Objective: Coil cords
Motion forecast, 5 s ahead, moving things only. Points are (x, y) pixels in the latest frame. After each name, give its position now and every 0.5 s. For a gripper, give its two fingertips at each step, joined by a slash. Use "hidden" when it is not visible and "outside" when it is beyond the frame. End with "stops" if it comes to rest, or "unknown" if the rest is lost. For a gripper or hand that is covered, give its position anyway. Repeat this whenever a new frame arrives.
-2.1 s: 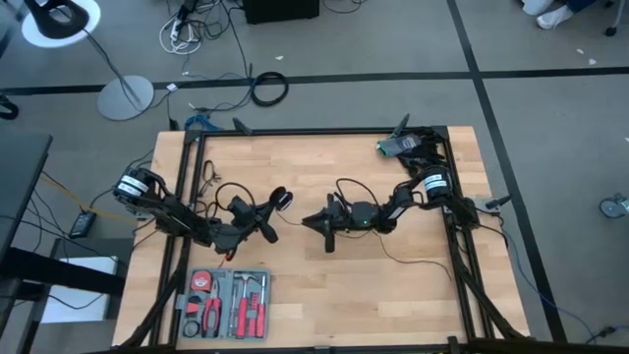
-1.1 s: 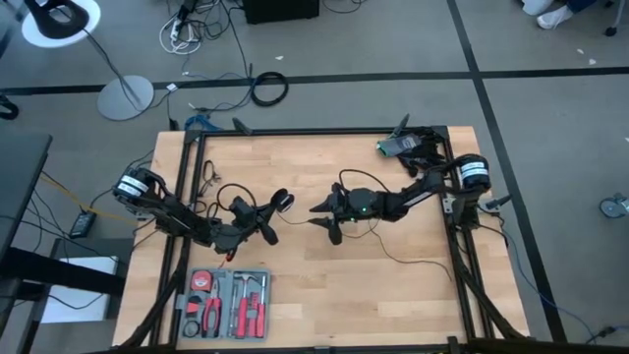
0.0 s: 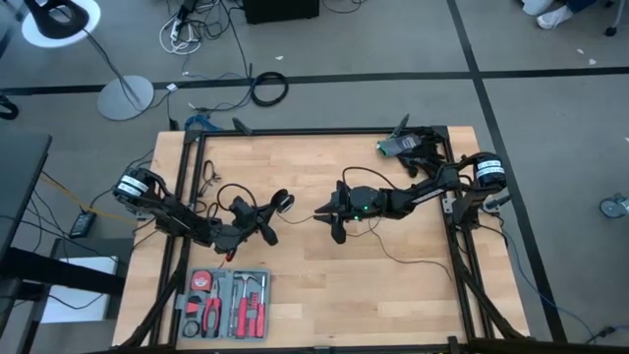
thin cord: (371, 231) (371, 231) (367, 229) (367, 225) (348, 224) (349, 229) (352, 235) (351, 236) (348, 237) (345, 237) (341, 231)
robot's right gripper: (314, 217)/(315, 212) (311, 223)/(311, 223) (310, 216)/(310, 216) (312, 190)/(312, 190) (295, 197)/(295, 197) (288, 220)/(288, 218) (303, 226)/(303, 222) (306, 229)/(306, 221) (304, 226)/(304, 225) (302, 218)/(302, 218) (312, 196)/(312, 196)

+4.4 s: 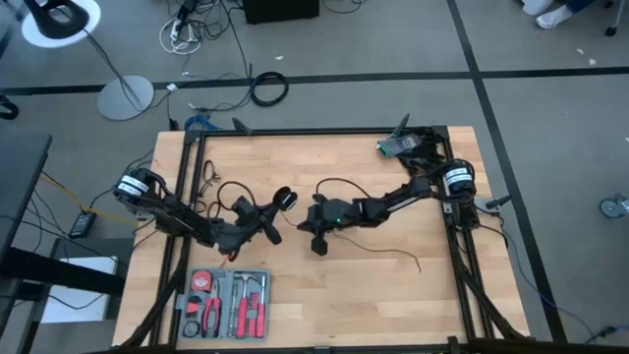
black spool: (285, 199) (288, 199) (292, 200) (294, 198) (290, 194) (290, 195) (291, 195) (292, 195) (293, 197) (296, 199) (299, 202)
thin cord: (346, 238) (342, 232) (338, 226) (333, 224) (322, 223) (321, 224) (322, 225) (322, 227) (318, 231) (317, 235) (323, 232)
robot's left gripper: (281, 202)/(281, 202) (282, 206)/(282, 206) (286, 206)/(286, 206) (291, 201)/(291, 201) (285, 197)/(285, 197) (287, 197)/(287, 197) (288, 197)/(288, 197) (288, 198)/(288, 198) (289, 200)/(289, 200) (294, 208)/(294, 208) (296, 204)/(296, 204)
robot's right gripper: (298, 225)/(298, 225) (308, 200)/(308, 200) (301, 194)/(301, 194) (296, 204)/(297, 201) (313, 227)/(314, 222) (306, 217)/(308, 211) (293, 212)/(296, 205) (293, 213)/(294, 212) (282, 225)/(282, 225) (280, 230)/(280, 230) (291, 226)/(291, 226)

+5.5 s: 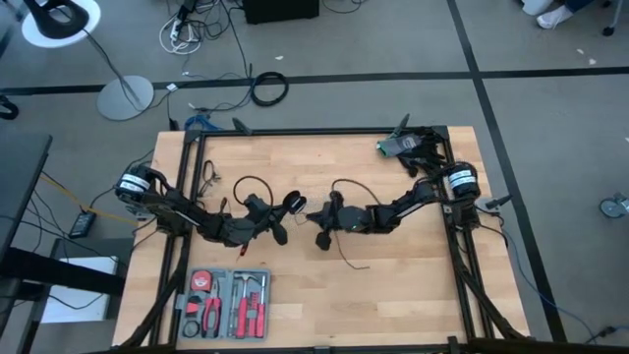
thin cord: (330, 225) (330, 219) (328, 216) (324, 219) (322, 231) (321, 232) (331, 230) (334, 215) (326, 197) (320, 209) (316, 219)
robot's right gripper: (307, 216)/(307, 216) (309, 195)/(309, 195) (310, 196)/(311, 193) (320, 208)/(322, 204) (307, 218)/(309, 209) (294, 231)/(294, 223) (310, 230)/(310, 230) (327, 201)/(327, 201) (313, 190)/(313, 190) (291, 217)/(291, 217) (292, 226)/(292, 226)

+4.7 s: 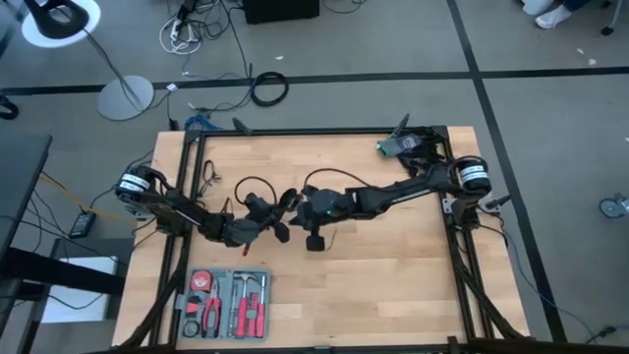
black spool: (290, 201) (288, 196) (281, 192) (280, 191) (279, 191) (279, 193) (282, 193) (284, 195) stops
thin cord: (317, 213) (314, 222) (306, 230) (302, 235) (309, 234) (313, 224) stops
robot's left gripper: (290, 203)/(290, 203) (289, 199)/(289, 199) (282, 194)/(282, 194) (282, 193)/(282, 193) (281, 193)/(281, 193) (281, 195)/(281, 195) (284, 195)/(284, 195) (286, 197)/(286, 197) stops
robot's right gripper: (291, 223)/(291, 223) (297, 226)/(297, 226) (305, 233)/(305, 233) (302, 237)/(302, 235) (320, 238)/(320, 235) (326, 220)/(327, 215) (295, 223)/(296, 214) (279, 215)/(281, 208) (284, 219)/(285, 213) (281, 211)/(282, 206) (282, 205)/(282, 204)

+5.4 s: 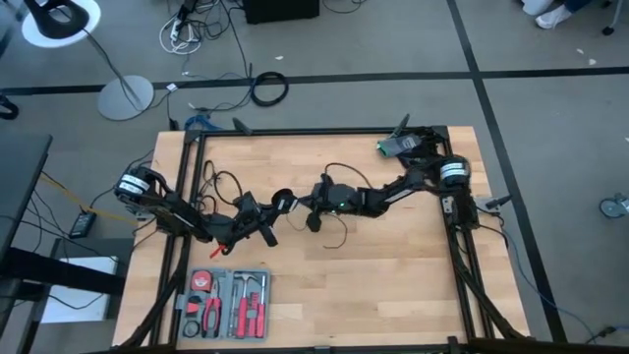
black spool: (284, 202) (299, 209) (300, 209) (298, 209) (295, 205) (287, 203) stops
thin cord: (316, 221) (323, 221) (324, 230) (319, 233) (314, 228) (308, 229) stops
robot's left gripper: (286, 203)/(286, 203) (296, 212)/(296, 212) (297, 209)/(297, 209) (298, 207)/(298, 207) (296, 206)/(296, 206) (287, 204)/(287, 204) stops
robot's right gripper: (298, 199)/(298, 199) (319, 197)/(319, 197) (311, 213)/(311, 213) (295, 219)/(295, 219) (302, 223)/(302, 219) (304, 218)/(304, 214) (297, 225)/(298, 219) stops

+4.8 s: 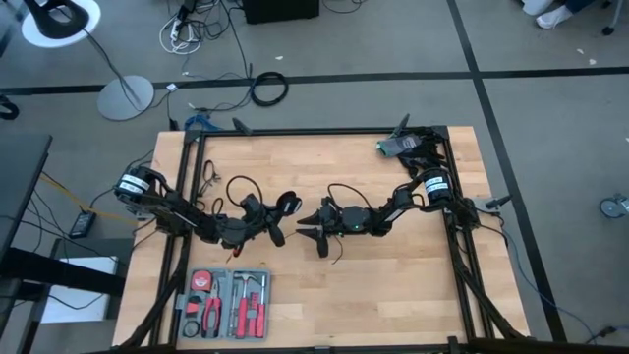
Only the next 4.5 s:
thin cord: (307, 231) (307, 231) (307, 231) (307, 231) (307, 231) (307, 233) (308, 236) (308, 236) (320, 231) (333, 209)
robot's right gripper: (297, 229)/(298, 222) (297, 229)/(298, 222) (297, 227)/(298, 220) (296, 227)/(298, 219) (296, 227)/(298, 220) (298, 235)/(298, 227) (290, 239)/(291, 231) (292, 241)/(292, 234) (306, 227)/(306, 227) (329, 205)/(329, 205)

